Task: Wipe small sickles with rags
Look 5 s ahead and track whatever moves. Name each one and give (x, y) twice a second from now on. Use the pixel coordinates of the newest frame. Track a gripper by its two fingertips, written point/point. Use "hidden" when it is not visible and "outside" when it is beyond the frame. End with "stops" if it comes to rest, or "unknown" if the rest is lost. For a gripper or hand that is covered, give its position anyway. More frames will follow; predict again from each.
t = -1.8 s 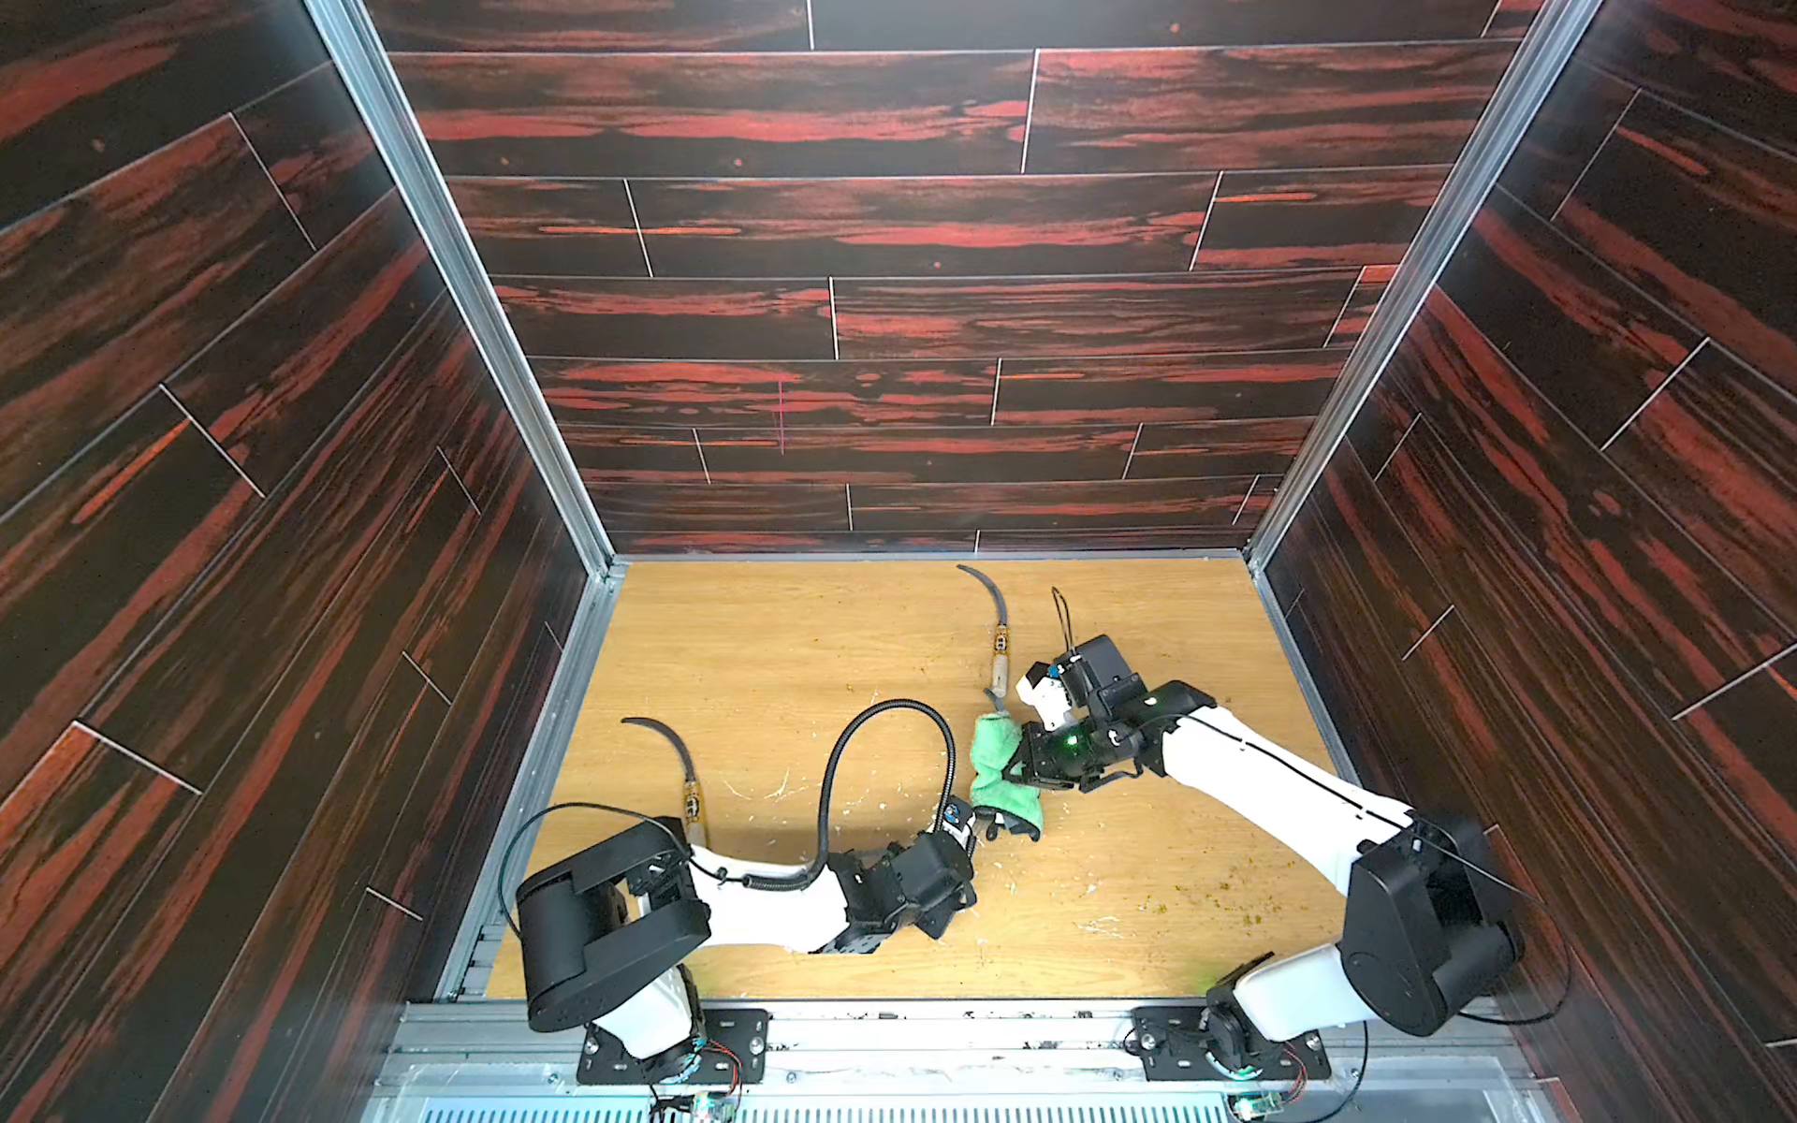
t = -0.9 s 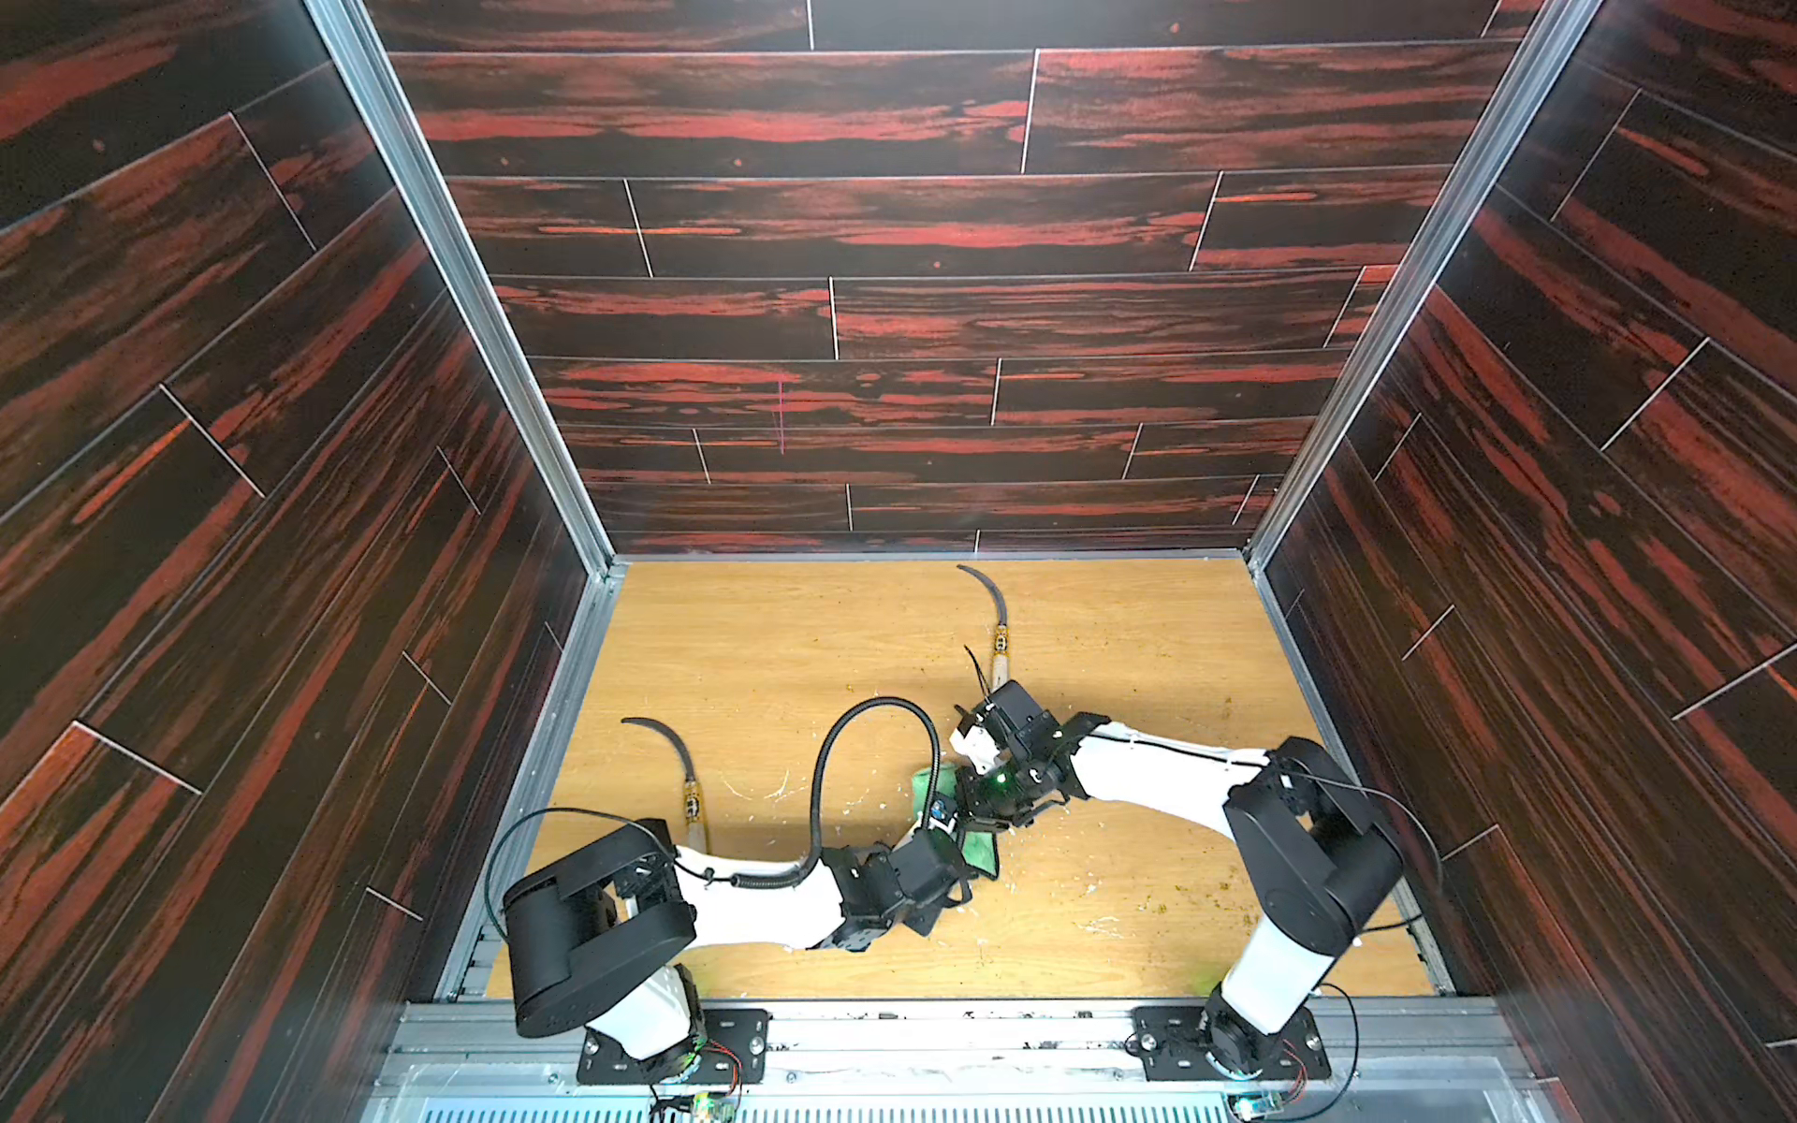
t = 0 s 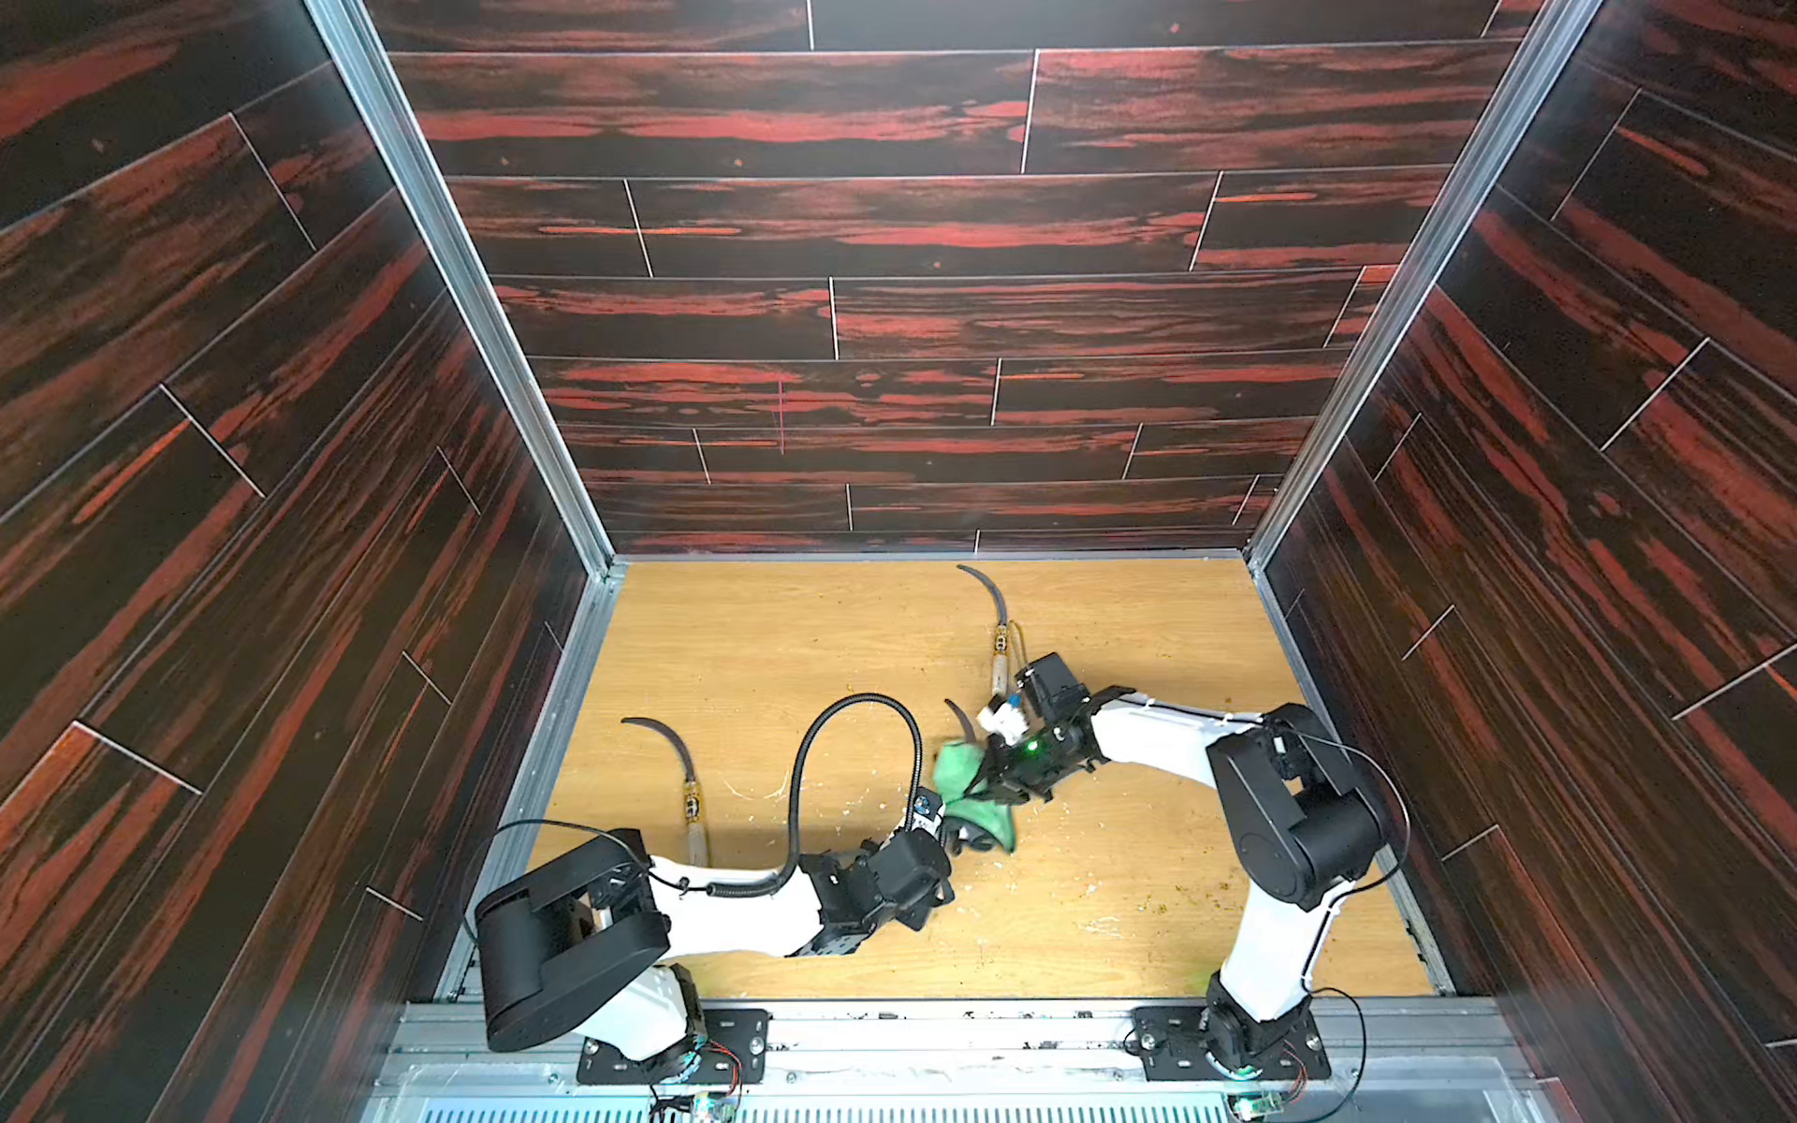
green rag: (974, 795) (1000, 783) (997, 790) (994, 796) (991, 803) (997, 763) (1002, 747) (1005, 764) stops
left gripper: (924, 862)/(941, 873) (924, 862)/(941, 873) (927, 864)/(943, 875) (929, 866)/(946, 877) (932, 868)/(949, 879) (934, 868)/(951, 879) (935, 866)/(952, 877) (952, 865)/(969, 876) (965, 856)/(982, 867) (976, 843)/(993, 854) (980, 835)/(997, 846)
right gripper: (966, 786)/(974, 795) (994, 772)/(1002, 783) (991, 779)/(1000, 790) (988, 785)/(997, 796) (985, 792)/(994, 803) (993, 753)/(998, 764) (999, 738)/(1002, 750) (1002, 755)/(1008, 766) stops

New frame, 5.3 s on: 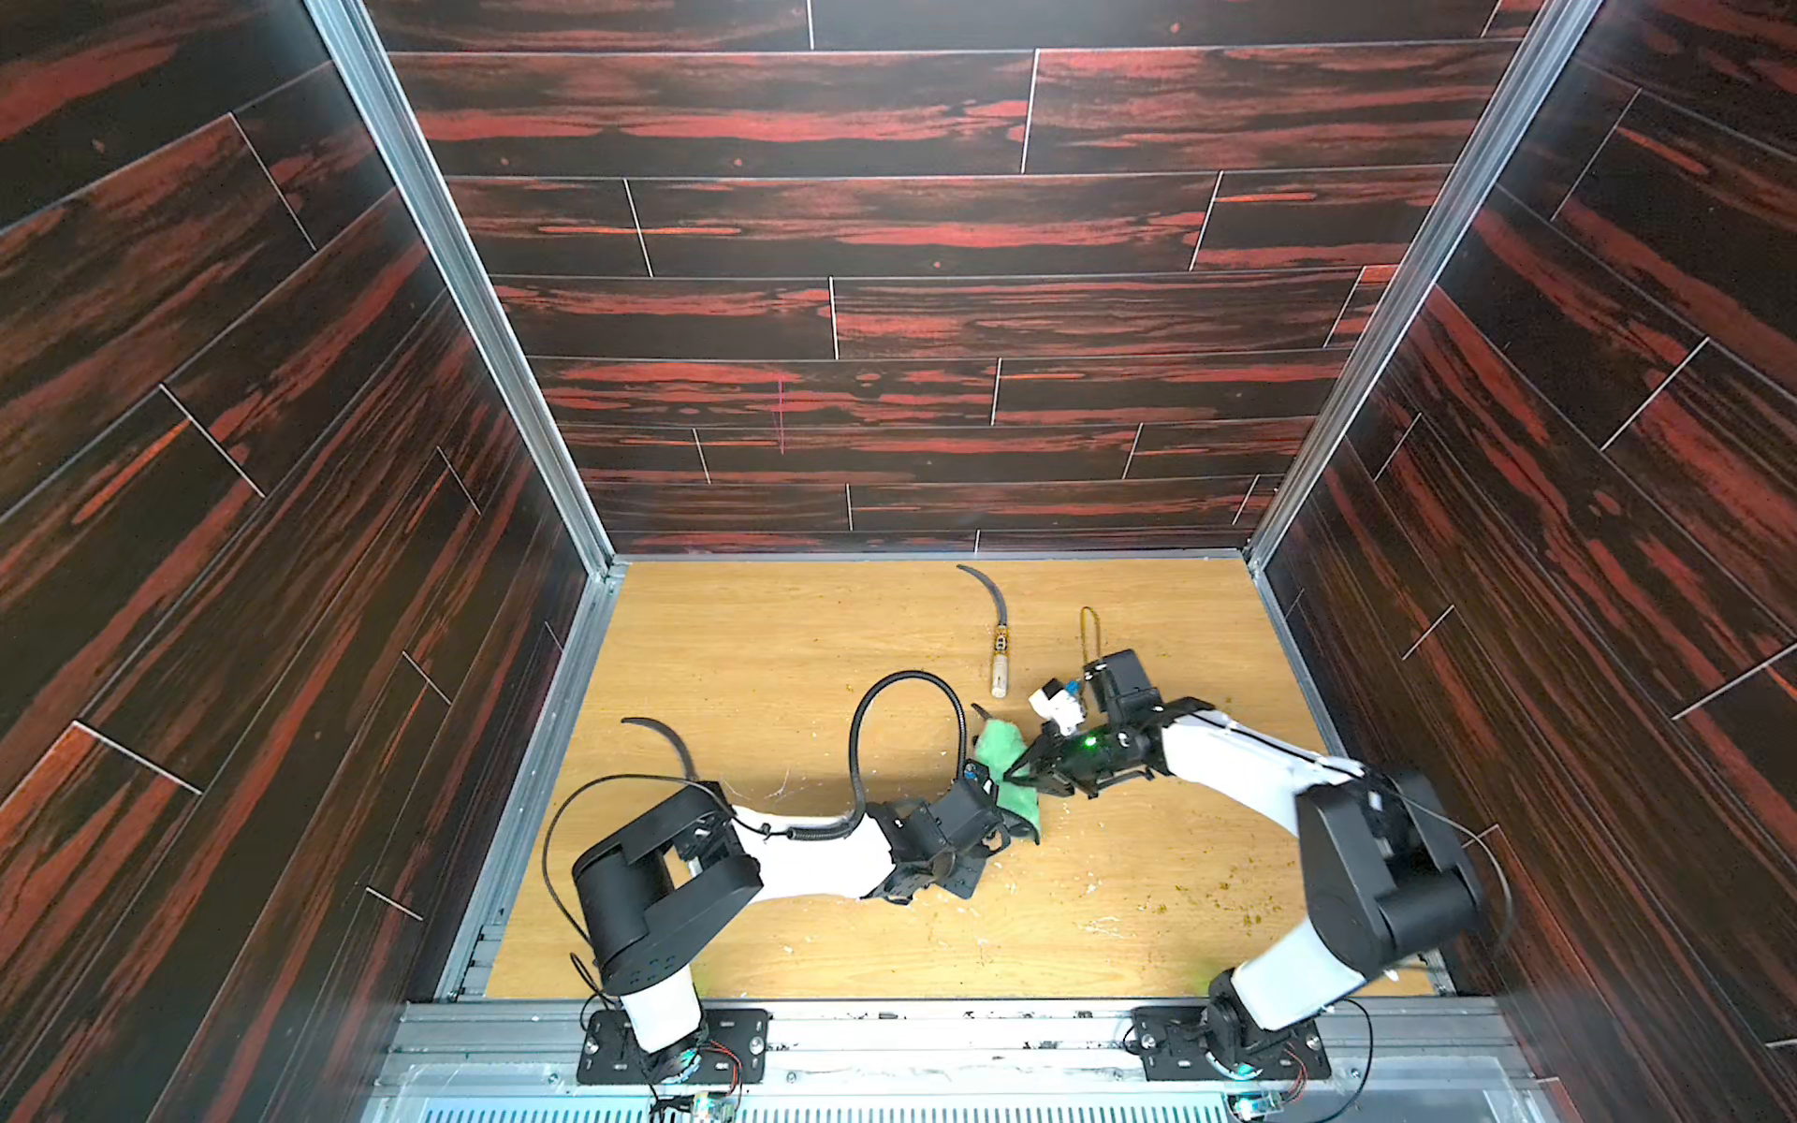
green rag: (1005, 780) (1025, 736) (1005, 792) (999, 789) (991, 780) (980, 753) (982, 734) (994, 742) (977, 778) (984, 774) (1000, 758)
small sickle with pale handle: (983, 795) (977, 797) (980, 803) (977, 806) (974, 810) (975, 815) (978, 821) (984, 829) stops
left gripper: (977, 837)/(994, 848) (960, 845)/(977, 856) (963, 851)/(980, 862) (957, 855)/(974, 867) (951, 862)/(968, 873) (946, 874)/(963, 885) (948, 878)/(965, 889) (956, 888)/(973, 899) stops
right gripper: (1002, 772)/(1008, 783) (1022, 727)/(1028, 738) (997, 783)/(1005, 795) (991, 780)/(1001, 788) (983, 771)/(995, 777) (974, 738)/(985, 743) (977, 715)/(988, 722) (991, 725)/(998, 736) (969, 768)/(977, 779) (977, 765)/(985, 776) (994, 750)/(1002, 761)

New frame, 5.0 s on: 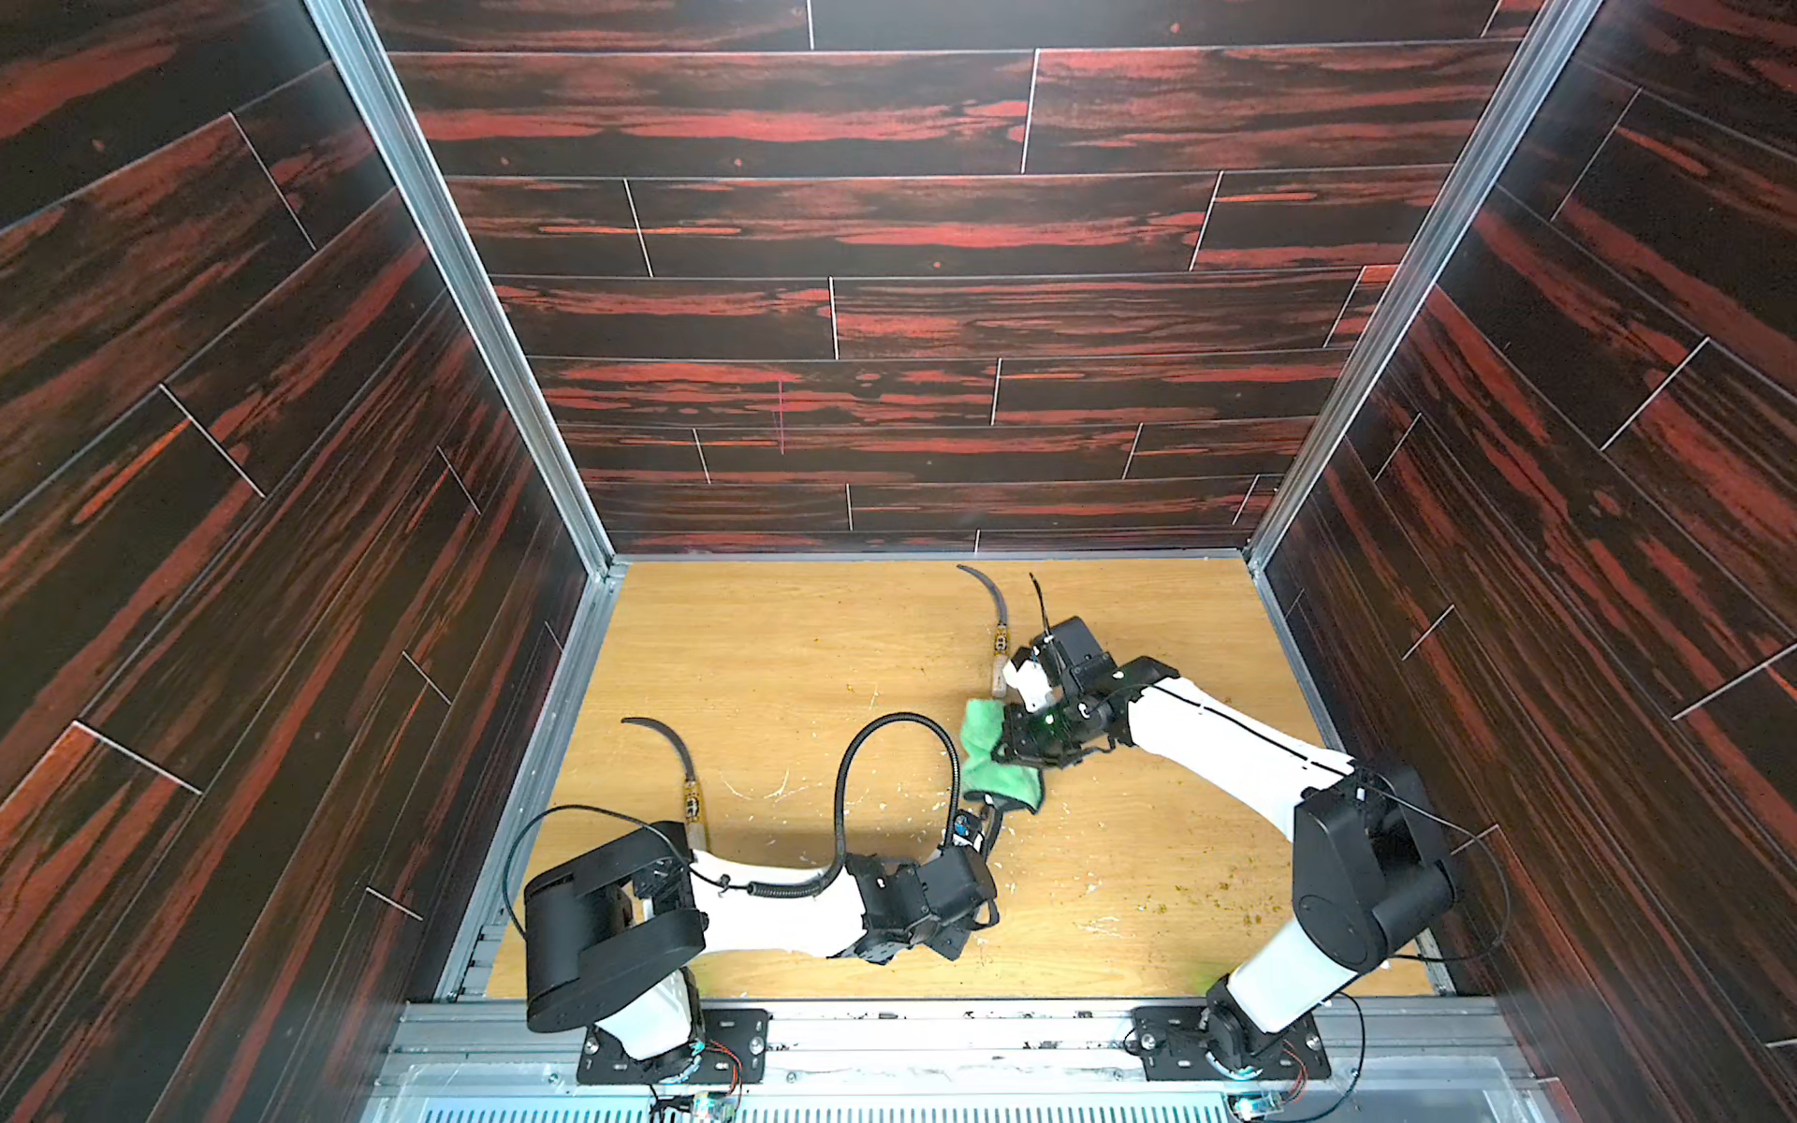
green rag: (1000, 758) (1003, 777) (1006, 795) (1004, 797) (993, 745) (999, 688) (1019, 715) (1017, 811) (1007, 792) (1001, 764) (1008, 734)
right gripper: (994, 750)/(1002, 761) (995, 767)/(1005, 776) (996, 785)/(1009, 792) (993, 785)/(1007, 790) (982, 731)/(995, 737) (990, 674)/(999, 683) (1013, 707)/(1019, 718) (1005, 802)/(1014, 813) (993, 780)/(1001, 791) (990, 746)/(998, 757) (999, 712)/(1006, 723)

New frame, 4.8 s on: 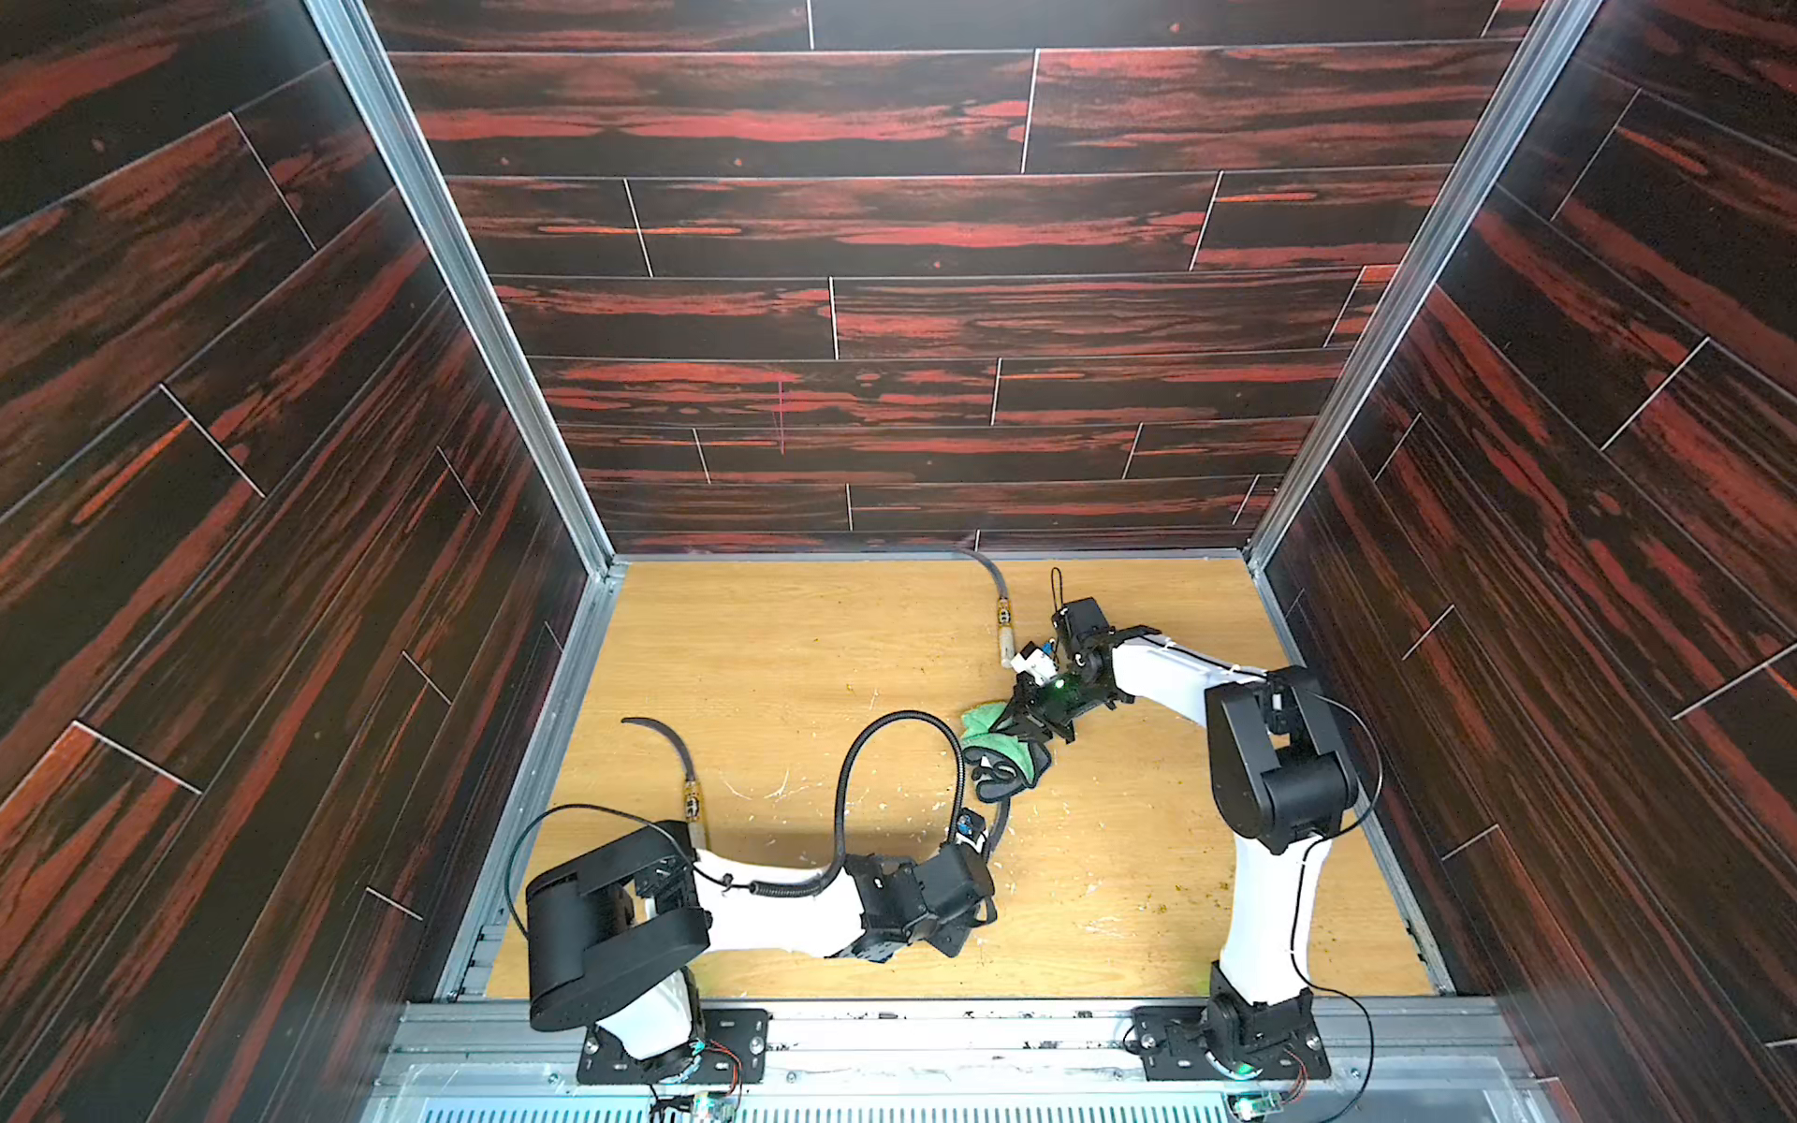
green rag: (1000, 747) (1019, 716) (1027, 765) (1027, 779) (1035, 774) (1041, 768) (1048, 763) (1050, 750) (1050, 733) (1042, 711) (1042, 691)
small sickle with pale handle: (991, 831) (1000, 823) (992, 823) (969, 810) (958, 806) (959, 810) (960, 813) (969, 776) (983, 713) (1003, 695) (1005, 687)
left gripper: (969, 887)/(985, 898) (980, 882)/(997, 893) (982, 887)/(1000, 894) (978, 875)/(998, 878) (972, 871)/(992, 871) (974, 858)/(994, 860) (976, 845)/(996, 849) (982, 810)/(993, 820) (991, 761)/(985, 778) (1015, 733)/(1012, 747) (1020, 724)/(1017, 738)
right gripper: (991, 724)/(1000, 736) (1011, 693)/(1016, 705) (1021, 749)/(1027, 760) (1018, 768)/(1024, 779) (1026, 763)/(1032, 774) (1033, 758)/(1038, 770) (1039, 754)/(1045, 765) (1043, 743)/(1047, 754) (1045, 727)/(1047, 738) (1033, 705)/(1036, 716) (1033, 686)/(1035, 697)

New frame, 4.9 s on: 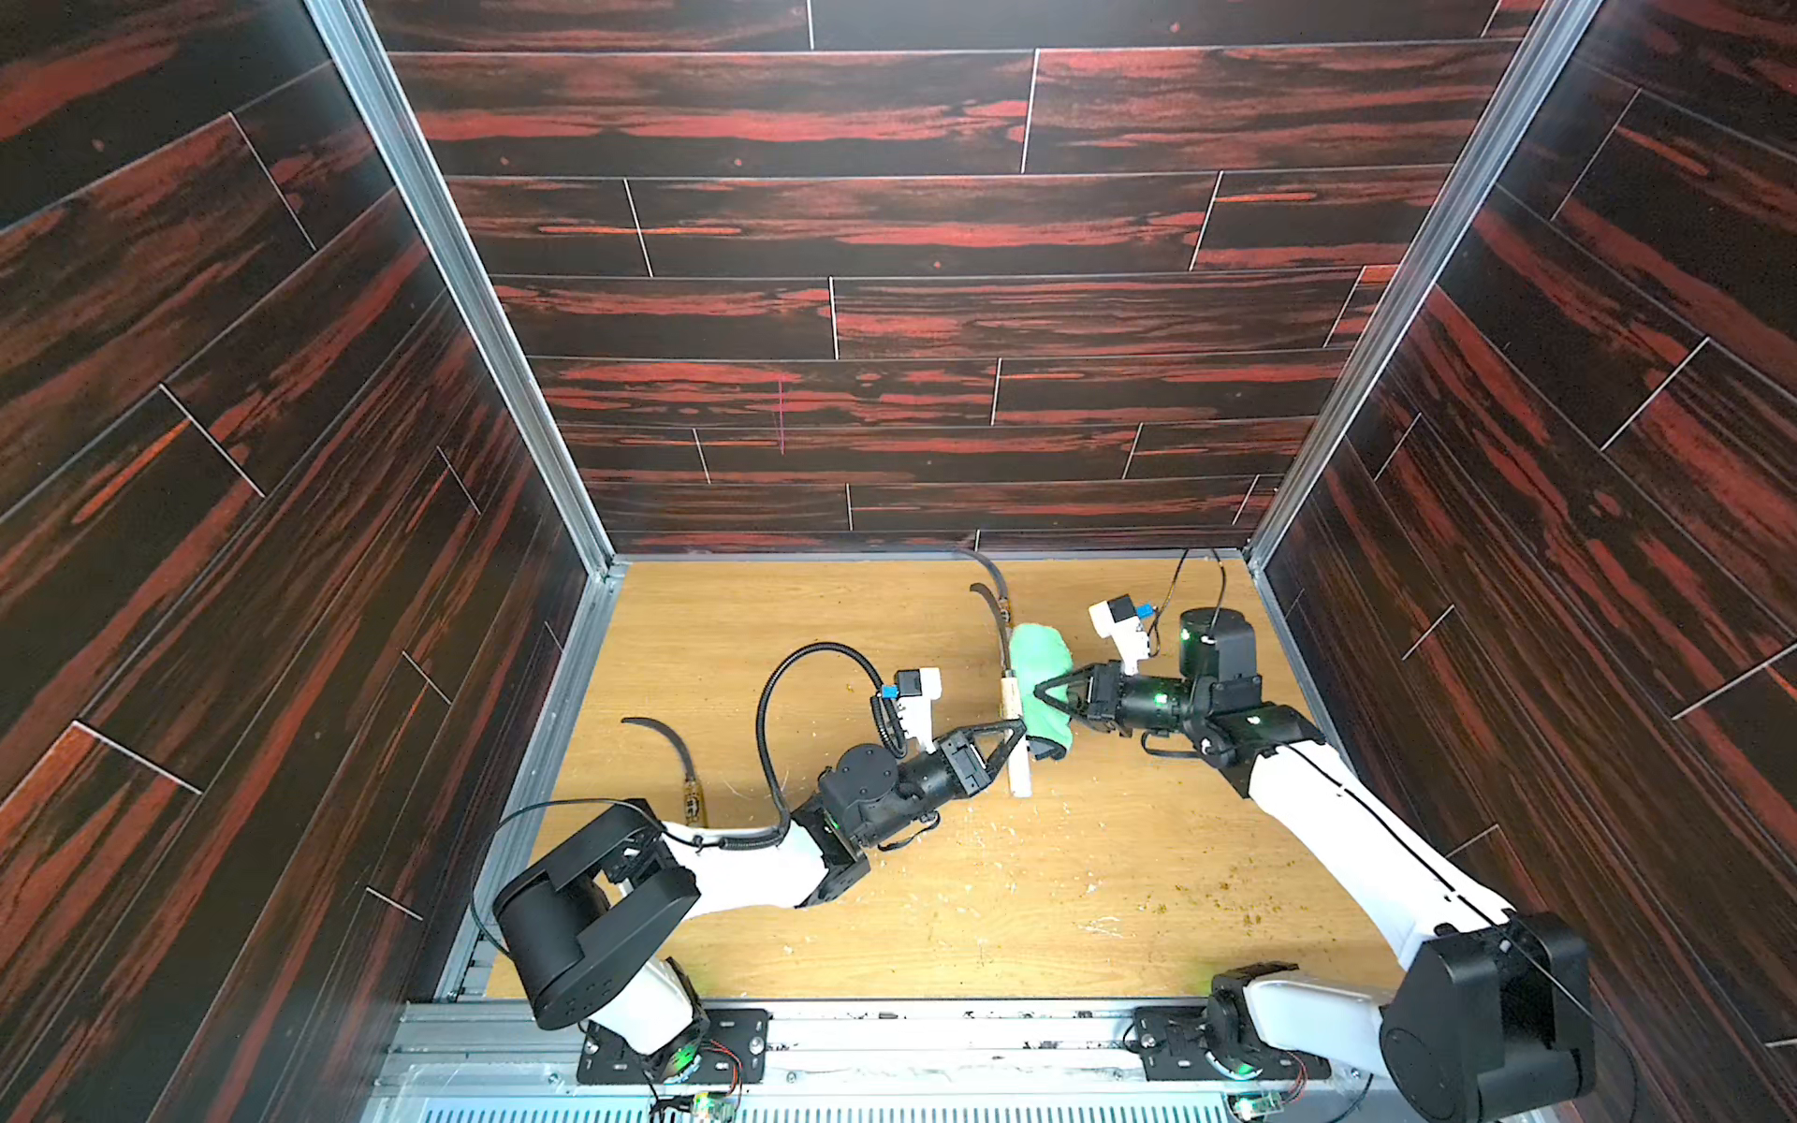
green rag: (1042, 691) (1044, 691) (1045, 725) (1045, 763) (1043, 729) (1040, 686) (1036, 691) (1025, 716) (1021, 760) (1032, 729) (1039, 678)
small sickle with pale handle: (1005, 688) (1003, 685) (987, 670) (970, 655) (985, 675) (1001, 688) (1001, 684) (996, 668) (982, 636) (983, 646) (999, 667)
left gripper: (1019, 724)/(1016, 738) (1024, 722)/(1022, 736) (1007, 706)/(1005, 720) (988, 689)/(987, 703) (998, 706)/(998, 720) (1014, 718)/(1014, 732) (1014, 715)/(1014, 729) (1003, 699)/(1003, 714) (988, 666)/(988, 683) (992, 677)/(990, 692) (1008, 701)/(1007, 715)
right gripper: (1033, 685)/(1036, 696) (1031, 690)/(1031, 702) (1035, 723)/(1035, 734) (1040, 758)/(1040, 769) (1035, 723)/(1037, 734) (1027, 684)/(1028, 695) (1023, 691)/(1023, 702) (1013, 716)/(1013, 727) (1011, 757)/(1011, 768) (1027, 724)/(1027, 735) (1025, 675)/(1025, 686)

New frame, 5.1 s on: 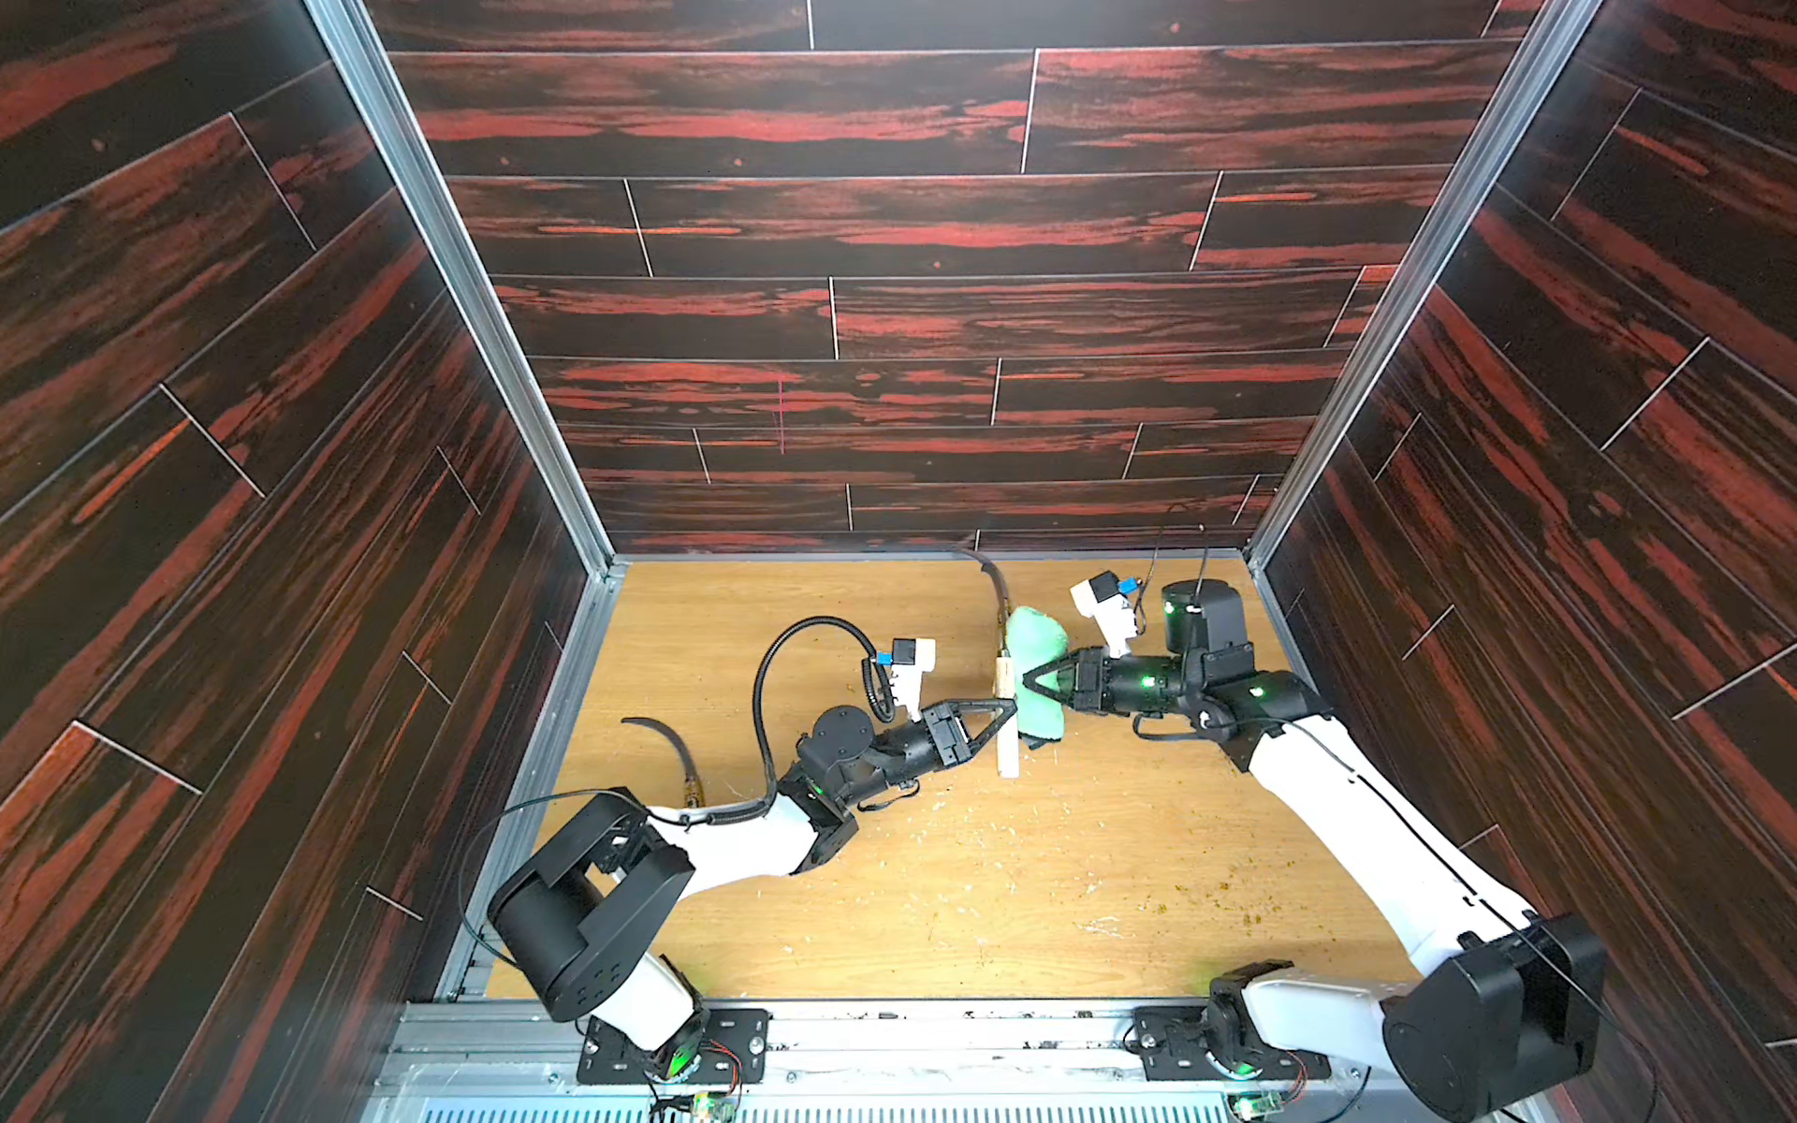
green rag: (1039, 677) (1036, 755) (1056, 780) (1061, 795) (1060, 807) (1060, 814) stops
small sickle with pale handle: (1002, 668) (1002, 665) (985, 679) (963, 707) (961, 715) (960, 719) (962, 718) (965, 717) stops
left gripper: (1011, 702)/(1011, 716) (1011, 693)/(1008, 707) (994, 713)/(991, 727) (969, 741)/(963, 758) (967, 748)/(961, 765) (967, 751)/(961, 768) (970, 749)/(964, 766) (972, 748)/(966, 765) stops
right gripper: (1022, 674)/(1022, 685) (1028, 752)/(1028, 764) (1047, 775)/(1050, 786) (1050, 789)/(1056, 800) (1043, 799)/(1050, 811) (1037, 804)/(1054, 815) (1035, 795)/(1063, 811) (1038, 781)/(1059, 810) (1041, 767)/(1056, 809) (1024, 751)/(1036, 787) (1001, 731)/(1010, 760)

